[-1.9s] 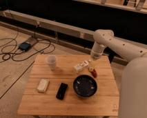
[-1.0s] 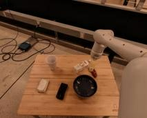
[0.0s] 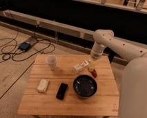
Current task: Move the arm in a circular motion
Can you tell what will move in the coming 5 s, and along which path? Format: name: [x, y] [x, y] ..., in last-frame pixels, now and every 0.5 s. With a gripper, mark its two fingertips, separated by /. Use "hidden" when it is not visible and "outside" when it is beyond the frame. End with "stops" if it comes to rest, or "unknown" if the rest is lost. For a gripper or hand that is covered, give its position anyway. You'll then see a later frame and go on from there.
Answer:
robot's right gripper: [90, 72]/[91, 61] [90, 72]/[91, 61] [95, 69]/[97, 59] [94, 60]/[95, 50] [86, 56]/[86, 47] [84, 56]/[84, 47] stops

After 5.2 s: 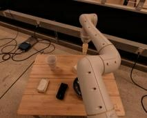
robot's right gripper: [84, 56]/[84, 47] [84, 56]/[84, 47] [84, 56]/[84, 47] [84, 56]/[84, 47] [90, 55]/[88, 45] [91, 57]/[86, 46] [80, 69]/[72, 57] [80, 71]/[69, 62] [79, 70]/[68, 61] [70, 66]/[56, 58] [62, 69]/[46, 62]

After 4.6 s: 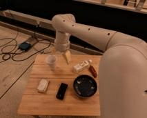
robot's right gripper: [68, 66]/[53, 58] [61, 70]/[45, 62] [57, 73]/[39, 65] [61, 73]/[44, 65] [72, 75]/[56, 67] [83, 74]/[69, 64] [81, 68]/[67, 59] [72, 63]/[58, 56] [63, 65]/[48, 60] [57, 72]/[39, 68] [58, 85]/[37, 83]

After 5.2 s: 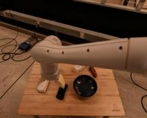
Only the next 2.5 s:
robot's right gripper: [62, 89]/[41, 86] [81, 92]/[63, 85] [90, 84]/[74, 76] [92, 75]/[79, 66] [84, 66]/[72, 58] [69, 62]/[56, 56]

